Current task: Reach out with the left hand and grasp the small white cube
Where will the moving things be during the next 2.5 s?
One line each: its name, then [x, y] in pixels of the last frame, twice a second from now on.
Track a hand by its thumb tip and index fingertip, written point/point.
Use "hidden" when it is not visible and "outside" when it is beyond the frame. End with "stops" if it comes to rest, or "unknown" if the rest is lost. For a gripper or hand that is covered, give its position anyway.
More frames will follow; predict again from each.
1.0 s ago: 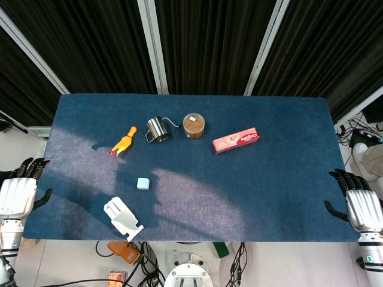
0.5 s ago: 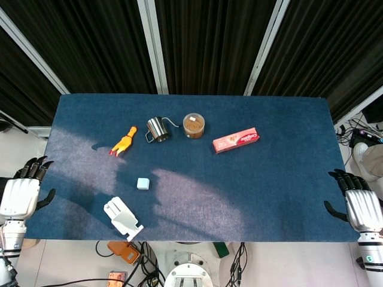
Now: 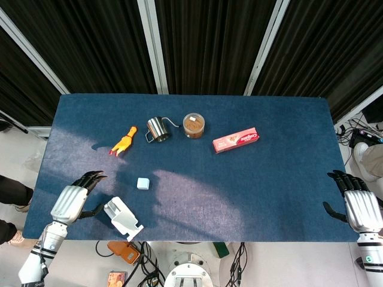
left robot hand: [103, 204]/[107, 176] [124, 200]/[130, 175] [129, 195]/[135, 172] [134, 195]/[140, 174] [141, 194]/[145, 176] [147, 194]/[149, 176]

